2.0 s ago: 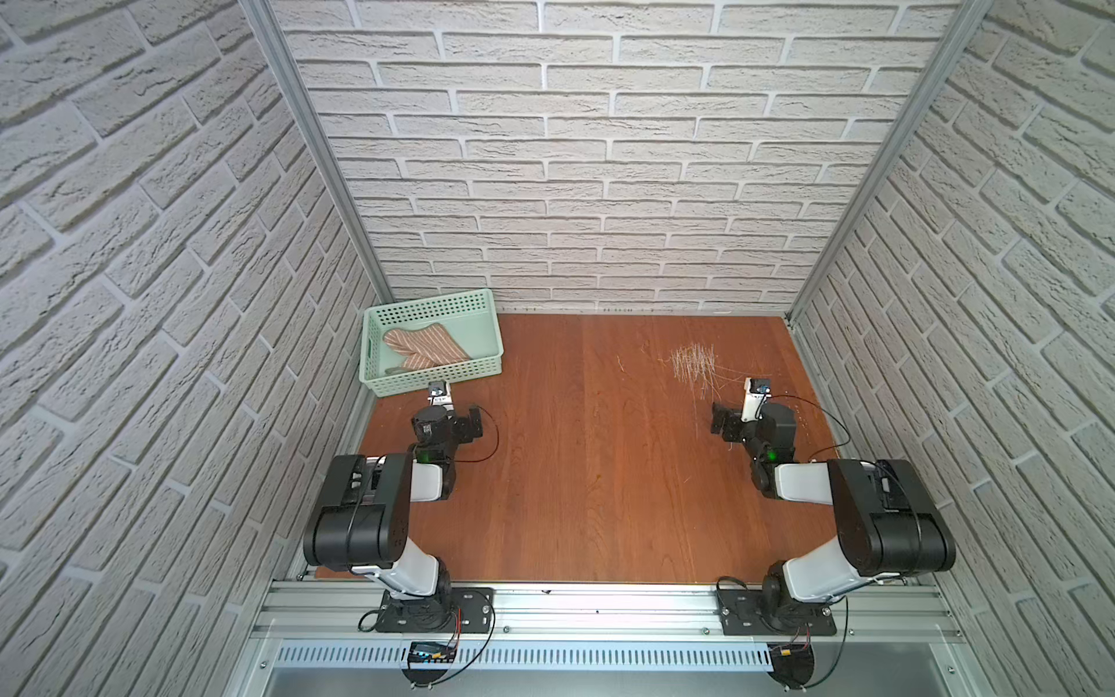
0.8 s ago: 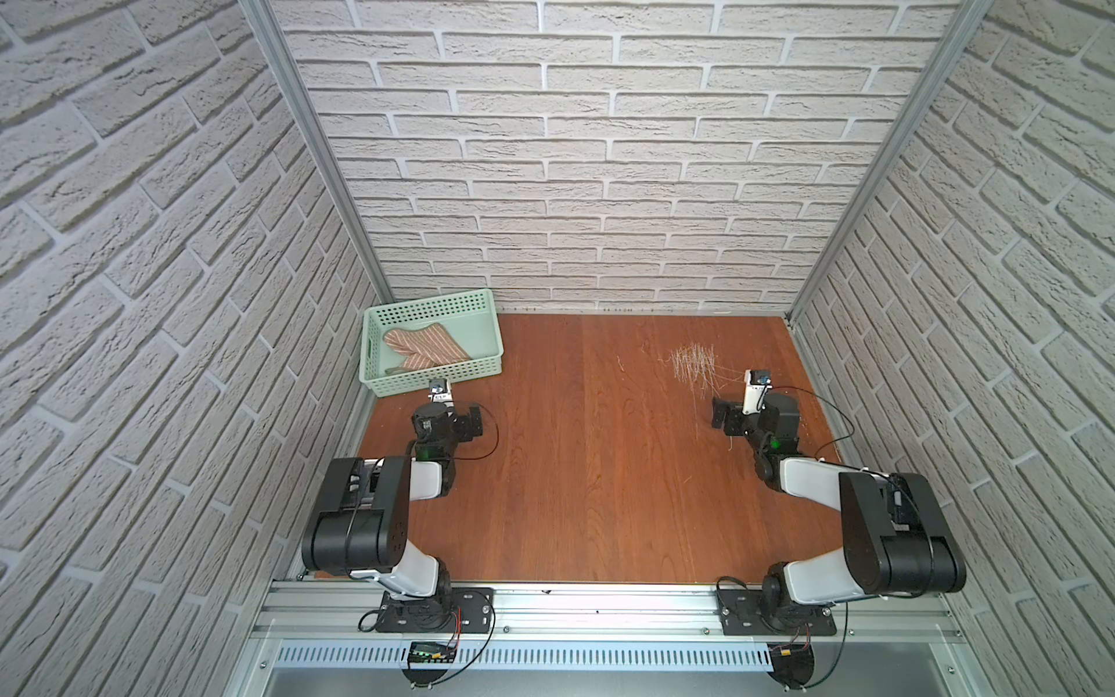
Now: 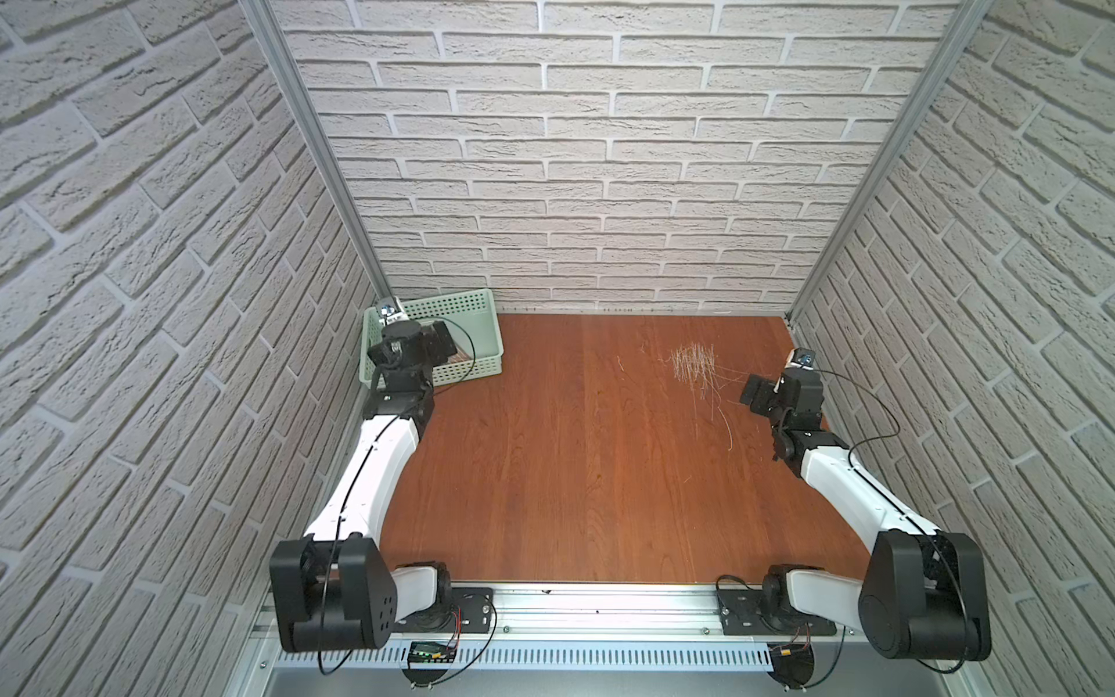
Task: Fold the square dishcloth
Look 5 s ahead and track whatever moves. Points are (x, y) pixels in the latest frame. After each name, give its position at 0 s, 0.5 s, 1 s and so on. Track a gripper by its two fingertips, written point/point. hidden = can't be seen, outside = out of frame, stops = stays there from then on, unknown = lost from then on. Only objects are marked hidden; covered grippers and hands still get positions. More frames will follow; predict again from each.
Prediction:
brown striped dishcloth: (427, 347) (427, 347) (427, 347) (432, 352) (455, 338) (532, 313) (603, 408) (596, 434) (582, 435) stops
robot's left gripper: (391, 341)/(435, 324) (401, 325)/(439, 307) (406, 363)/(440, 347) (424, 368)/(437, 361) (437, 330)/(438, 330) (530, 294)/(531, 294) (597, 393)/(616, 393) (566, 408)/(606, 404) (534, 432)/(574, 421) (485, 441)/(516, 423) (503, 439)/(527, 428)
robot's right gripper: (754, 379)/(798, 393) (758, 389)/(803, 405) (760, 389)/(804, 406) (758, 388)/(801, 406) (760, 384)/(804, 403) (770, 384)/(814, 406) (757, 395)/(799, 418) (719, 438)/(758, 455) (669, 461)/(706, 471) (612, 468)/(643, 468) (593, 477)/(607, 476)

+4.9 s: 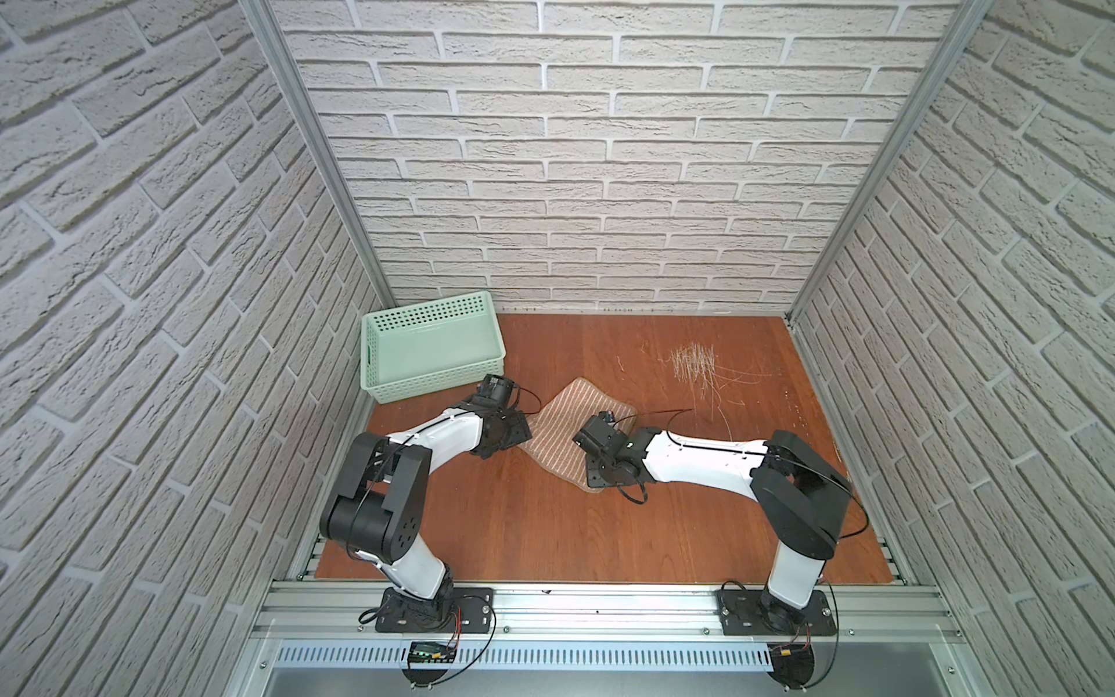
brown striped dishcloth: (578, 434) (584, 436) (610, 452) (612, 455) (611, 455) (612, 455) (615, 453) (633, 448) (645, 452) (656, 456) (662, 458)
robot's left gripper: (500, 442)/(526, 429) (526, 446)/(530, 445) (551, 487)/(570, 479) (540, 437)/(569, 425) (543, 425)/(568, 415) (540, 428)/(565, 416) (529, 433)/(552, 418) (529, 432)/(551, 417) (589, 432)/(608, 427) (602, 442)/(615, 439) (612, 451)/(619, 450)
robot's right gripper: (593, 473)/(609, 472) (607, 476)/(615, 476) (670, 489)/(682, 489) (673, 441)/(692, 444) (649, 423)/(670, 426) (650, 418)/(658, 419) (645, 407)/(646, 407) (673, 402)/(673, 402) (698, 420)/(699, 420) (703, 425)/(704, 425) (705, 430)/(706, 430)

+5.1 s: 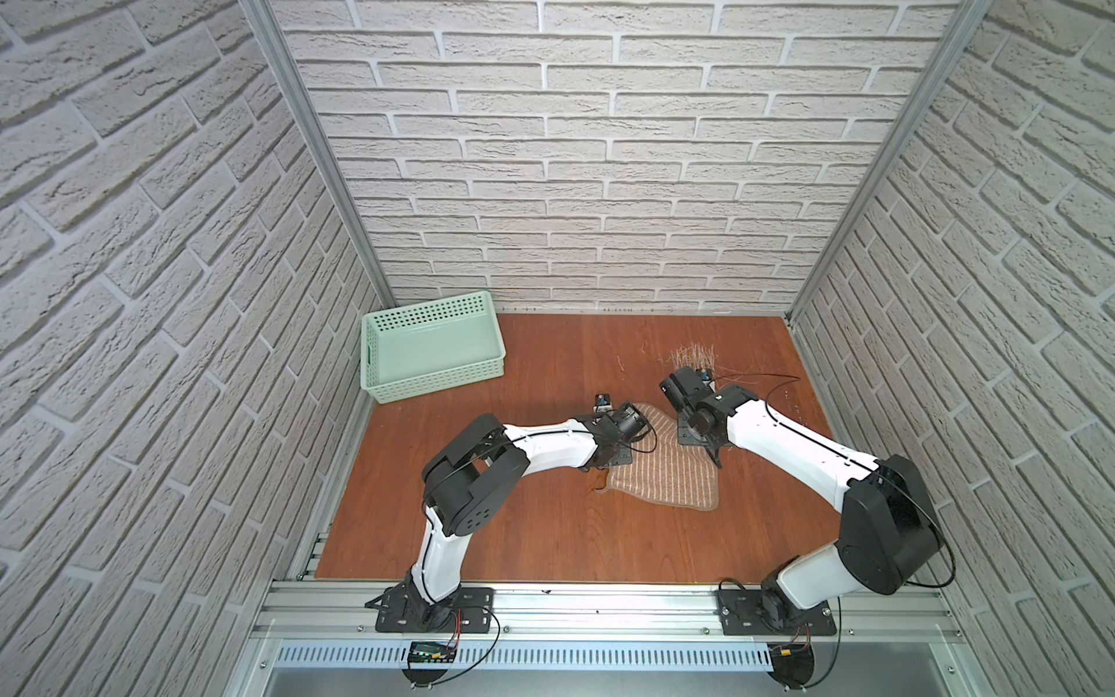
brown striped dishcloth: (662, 458) (639, 461) (636, 456) (634, 453) (634, 453) (634, 453) (631, 452) (628, 443) (623, 429) stops
robot's left gripper: (611, 451)/(614, 451) (585, 459)/(586, 458) (557, 451)/(573, 445) (560, 417)/(575, 413) (567, 411)/(582, 410) (571, 413)/(583, 414) (579, 413)/(580, 413) (571, 401)/(571, 401) (574, 382)/(574, 382) (575, 376)/(576, 376) (574, 385)/(574, 385)
robot's right gripper: (705, 431)/(706, 431) (683, 420)/(683, 420) (664, 408)/(665, 408) (668, 407)/(669, 407) (666, 407)/(666, 407) (664, 407)/(665, 407) (663, 408)/(664, 408) (662, 398)/(663, 398) (659, 385)/(660, 385) (659, 389)/(660, 389) (664, 393)/(665, 393)

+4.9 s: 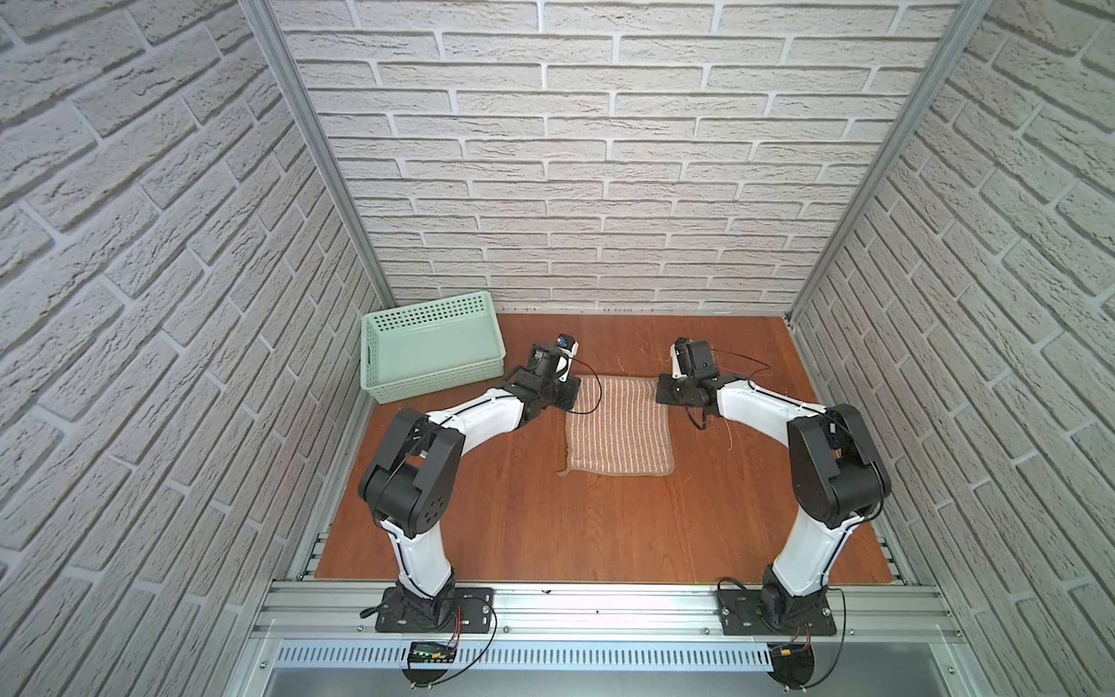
brown striped dishcloth: (618, 427) (617, 441) (614, 456) (615, 465) stops
robot's left gripper: (574, 381)/(574, 381) (577, 402)/(578, 402) (570, 421)/(570, 421) (558, 448)/(570, 452) (551, 454)/(579, 460) (545, 433)/(569, 428) (553, 447)/(571, 442) (554, 470)/(566, 466) stops
robot's right gripper: (663, 389)/(664, 389) (666, 405)/(666, 405) (661, 429)/(662, 429) (660, 467)/(671, 468) (681, 460)/(695, 465) (657, 434)/(670, 438) (647, 452)/(652, 453) (653, 478)/(658, 479) (656, 441)/(662, 442) (661, 447)/(670, 448) (664, 490)/(678, 495)

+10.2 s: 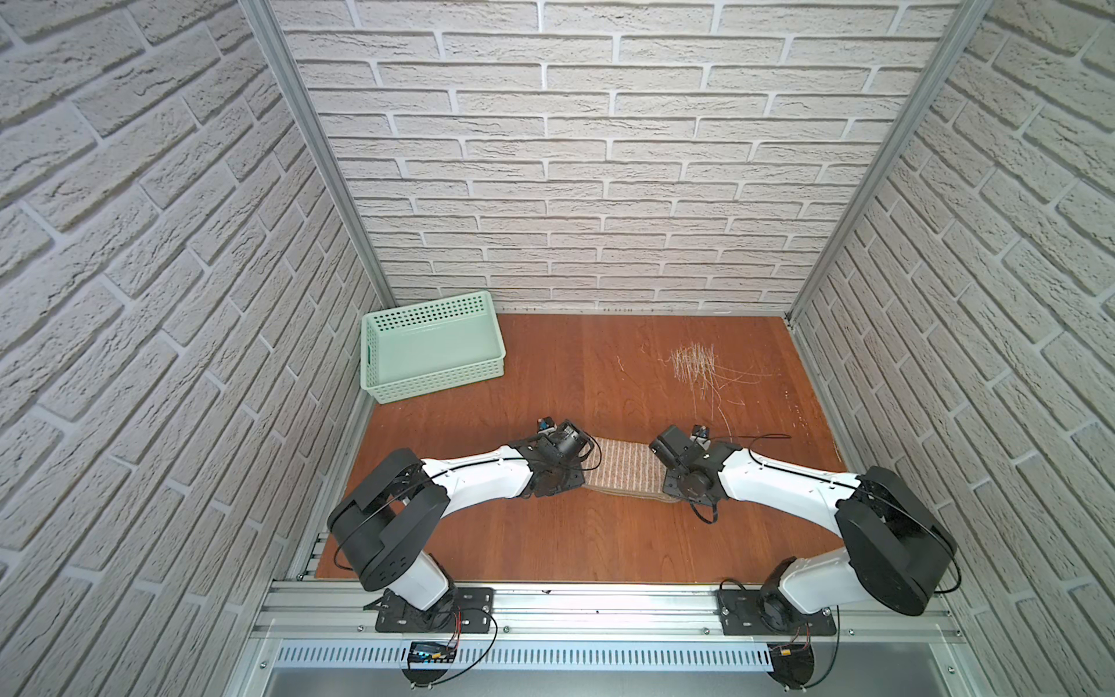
brown striped dishcloth: (627, 469) (629, 470) (629, 470) (627, 468) (623, 463) (620, 457) (617, 452) stops
robot's left gripper: (566, 477)/(578, 473) (561, 469)/(575, 464) (581, 451)/(591, 448) (592, 441)/(595, 439) (573, 424)/(580, 421) (582, 413)/(594, 410) (646, 437)/(661, 446) (662, 455)/(676, 471) (661, 459)/(674, 478) (665, 465)/(677, 483) (664, 466)/(668, 471)
robot's right gripper: (679, 485)/(689, 488) (688, 478)/(702, 482) (686, 487)/(697, 490) (684, 489)/(695, 493) (668, 466)/(682, 470) (673, 455)/(686, 460) (666, 433)/(670, 435) stops

